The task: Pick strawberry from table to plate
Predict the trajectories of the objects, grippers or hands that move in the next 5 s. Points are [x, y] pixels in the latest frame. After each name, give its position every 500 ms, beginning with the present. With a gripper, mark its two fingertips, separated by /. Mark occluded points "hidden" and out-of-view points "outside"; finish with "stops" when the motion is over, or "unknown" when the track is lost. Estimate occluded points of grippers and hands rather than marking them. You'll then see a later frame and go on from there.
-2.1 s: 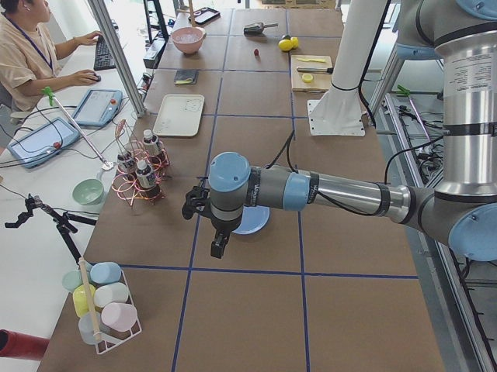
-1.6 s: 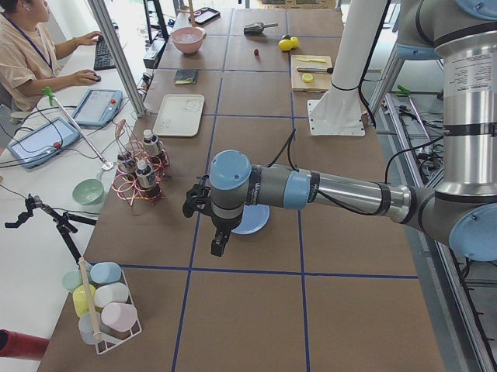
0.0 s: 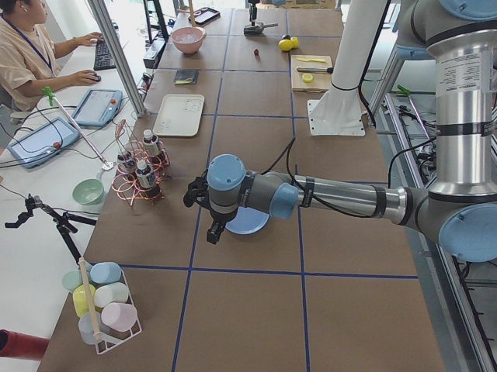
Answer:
blue plate: [245, 213] [245, 213] [245, 213] [245, 213] [245, 212] [243, 185] [242, 151] [243, 115] [245, 115] [247, 114] [248, 113]
robot's left gripper: [216, 239]/[229, 216] [231, 234]/[241, 213] [237, 241]/[247, 221] [235, 243]/[245, 224] [234, 238]/[242, 223] [234, 215]/[235, 214] [232, 178]/[232, 177] [241, 134]/[241, 133] [252, 120]/[252, 120] [250, 127]/[250, 127] [251, 129]/[251, 125]

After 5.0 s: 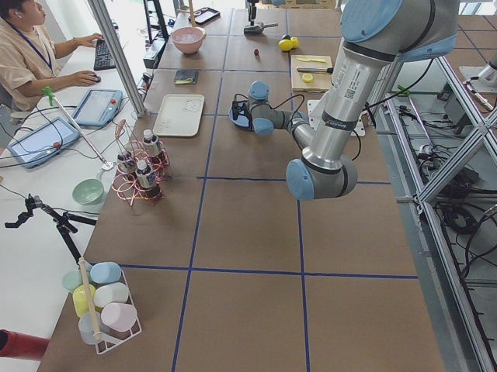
robot's left gripper: [251, 129]/[251, 126] [249, 119]/[250, 102] [248, 113]/[248, 95] [249, 113]/[248, 95] [249, 113]/[248, 95] [249, 113]/[248, 96] [249, 114]/[248, 96] [249, 112]/[248, 94] [242, 121]/[243, 103] [227, 146]/[232, 127] [220, 154]/[227, 135]
robot's right gripper: [253, 29]/[250, 25] [254, 34]/[252, 31] [255, 49]/[254, 43] [257, 55]/[255, 48] [257, 58]/[256, 52] [258, 59]/[256, 53] [256, 58]/[256, 56] [252, 60]/[251, 58] [251, 82]/[252, 81] [245, 109]/[248, 107] [244, 117]/[246, 114]

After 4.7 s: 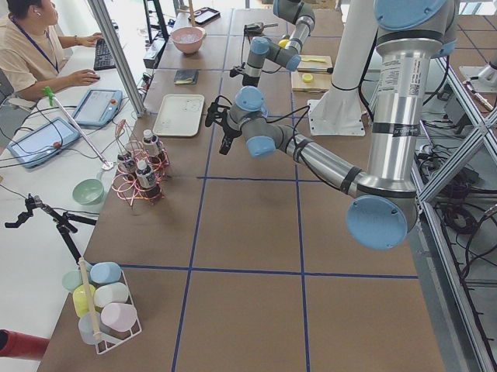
robot's left gripper: [222, 152]/[228, 133] [220, 154]/[226, 135] [220, 154]/[226, 135] [220, 154]/[226, 135] [220, 154]/[226, 135] [220, 155]/[226, 135] [220, 154]/[226, 135] [220, 154]/[227, 134] [221, 159]/[228, 140] [220, 175]/[229, 157] [206, 204]/[221, 186]
robot's right gripper: [243, 113]/[246, 111] [244, 118]/[247, 115] [245, 118]/[248, 116] [246, 119]/[249, 116] [247, 119]/[249, 116] [247, 119]/[250, 116] [247, 119]/[250, 115] [245, 118]/[252, 111] [244, 100]/[251, 94] [246, 74]/[250, 67] [244, 47]/[245, 40]

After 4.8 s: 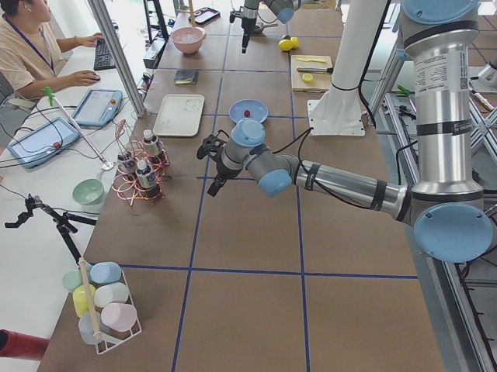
robot's left gripper: [212, 193]/[225, 175] [197, 220]/[214, 201] [204, 227]/[218, 205] [214, 241]/[226, 217] [215, 242]/[229, 219] [217, 253]/[231, 229] [228, 259]/[238, 233] [232, 258]/[241, 232] [230, 263]/[239, 237] [227, 262]/[237, 237] [223, 261]/[233, 236]
robot's right gripper: [245, 56]/[246, 49] [246, 30]/[245, 24] [251, 12]/[249, 7] [253, 12]/[250, 7] [252, 13]/[250, 8] stops

